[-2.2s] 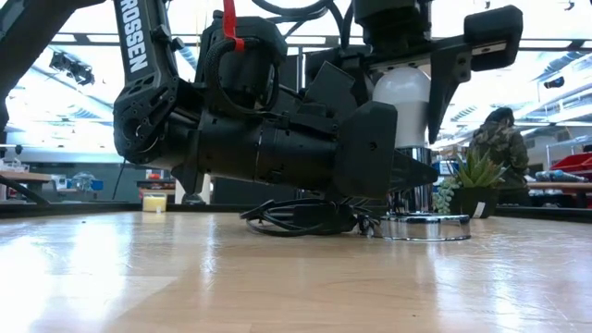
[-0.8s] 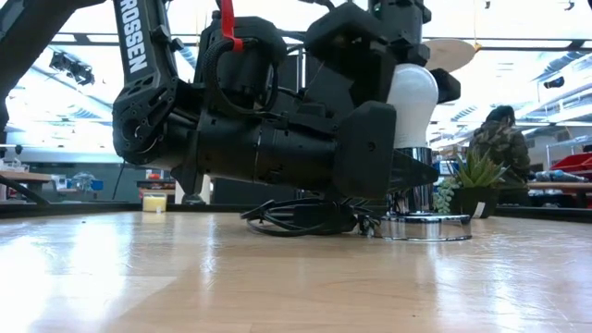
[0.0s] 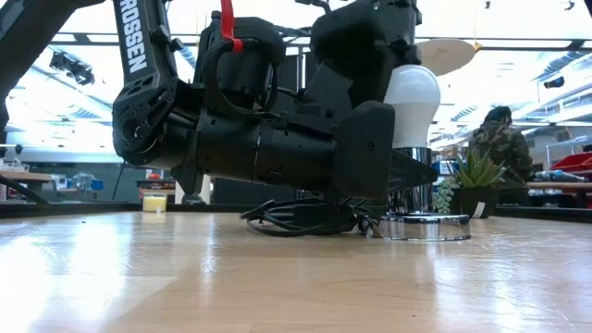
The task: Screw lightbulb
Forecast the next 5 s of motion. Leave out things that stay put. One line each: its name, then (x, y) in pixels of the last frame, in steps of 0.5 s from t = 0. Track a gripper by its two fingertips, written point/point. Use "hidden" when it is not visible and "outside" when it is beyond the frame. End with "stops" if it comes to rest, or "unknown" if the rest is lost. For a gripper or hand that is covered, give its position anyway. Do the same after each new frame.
robot's right gripper: (366, 137)/(396, 151) (420, 119)/(368, 141) (447, 133)/(370, 136) (439, 153)/(365, 151) (429, 152)/(380, 156) (411, 147)/(393, 160) (374, 151)/(408, 161) (366, 153)/(414, 160) (367, 140)/(407, 151) (409, 113)/(404, 149) (452, 132)/(372, 140)

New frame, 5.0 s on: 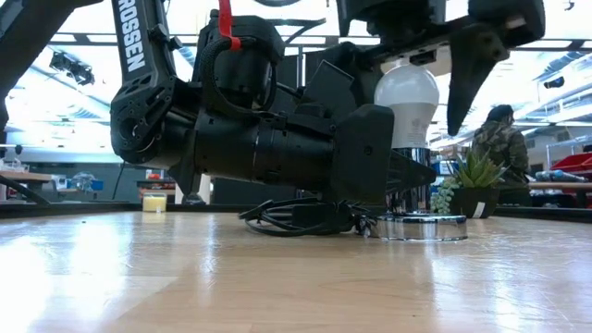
robot's right gripper: (452, 132)/(372, 140) (450, 149)/(370, 150) (419, 148)/(372, 151) (365, 142)/(372, 158) (357, 147)/(383, 160) (363, 144)/(377, 160) (400, 138)/(355, 156) (430, 144)/(358, 151) (441, 140)/(364, 148) (446, 143)/(370, 149) (431, 148)/(359, 151)

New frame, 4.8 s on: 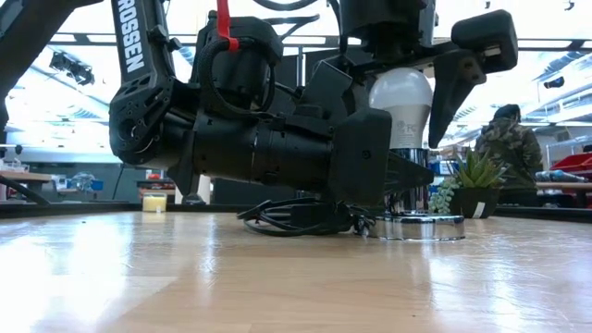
robot's right gripper: (431, 148)/(358, 150) (425, 148)/(375, 153) (391, 144)/(402, 158) (372, 145)/(408, 157) (370, 85)/(397, 109) (470, 70)/(475, 85) (458, 123)/(453, 137) (404, 127)/(394, 141) (387, 106)/(380, 122) (378, 116)/(380, 129) (350, 111)/(362, 121)

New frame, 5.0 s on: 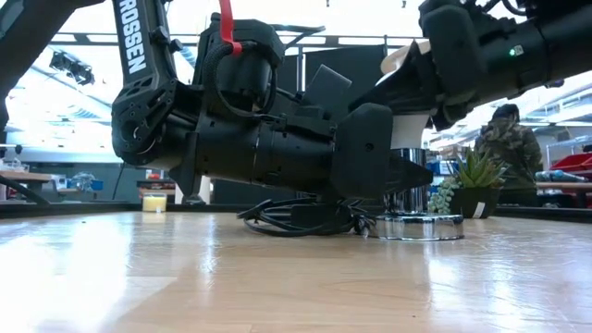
robot's right gripper: (350, 111)/(362, 121) (359, 128)/(361, 129) (422, 119)/(397, 125) (445, 109)/(398, 128) (441, 127)/(386, 144) (448, 122)/(392, 151) (425, 119)/(375, 150) (437, 124)/(383, 150) (423, 122)/(378, 140) (431, 135)/(386, 154) (417, 138)/(393, 157)

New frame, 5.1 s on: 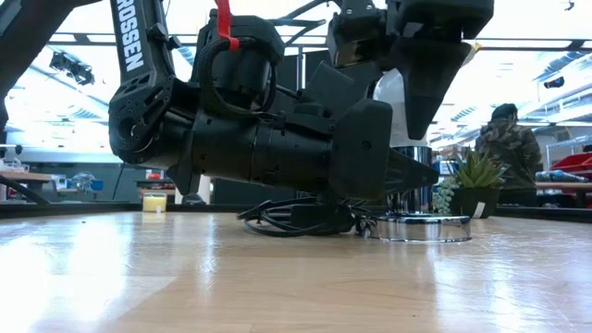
robot's right gripper: (414, 139)/(394, 156) (398, 137)/(405, 155) (375, 139)/(408, 154) (366, 115)/(395, 134) (408, 95)/(383, 121) (455, 96)/(373, 115) (428, 109)/(351, 109) (448, 128)/(374, 143) (445, 132)/(377, 152) (430, 136)/(380, 151) (422, 135)/(401, 154)

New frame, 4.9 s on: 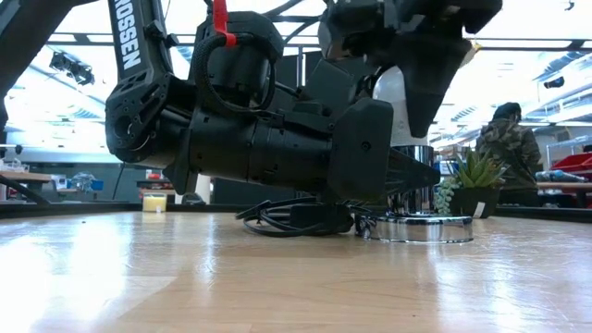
robot's right gripper: (423, 136)/(395, 153) (403, 137)/(414, 154) (394, 138)/(425, 153) (373, 117)/(413, 142) (378, 79)/(391, 118) (432, 83)/(368, 106) (429, 119)/(369, 133) (434, 135)/(379, 149) (434, 134)/(381, 149) (428, 137)/(392, 149) (409, 139)/(399, 152)

